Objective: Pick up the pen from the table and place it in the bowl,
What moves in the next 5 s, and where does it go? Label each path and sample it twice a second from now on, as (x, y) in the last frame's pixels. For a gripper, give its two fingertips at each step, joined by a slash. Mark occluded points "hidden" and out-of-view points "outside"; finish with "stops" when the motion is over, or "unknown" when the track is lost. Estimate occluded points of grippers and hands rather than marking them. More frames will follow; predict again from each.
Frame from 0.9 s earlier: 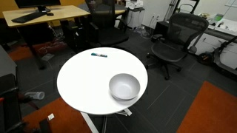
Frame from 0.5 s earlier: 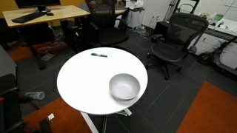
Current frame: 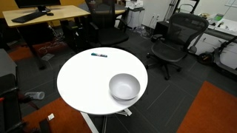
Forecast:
gripper: outside/(2, 48) (47, 47)/(46, 39) (70, 41)/(69, 33) (77, 41)/(79, 34) (84, 46)/(87, 38) (93, 49)/(95, 42) (96, 52)/(98, 46) (97, 54)/(98, 48) (98, 57)/(100, 51) (100, 57)/(101, 54) (101, 56)/(101, 55)

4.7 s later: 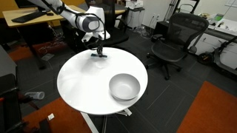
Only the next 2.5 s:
teal marker pen: (99, 56) (102, 53) (105, 50) (111, 54) (117, 61) (123, 71)
gripper: (101, 57)/(101, 55) (102, 56)/(103, 54) (107, 51)/(108, 50) (112, 54)/(112, 53) (121, 64)/(122, 61) (125, 75)/(126, 73)

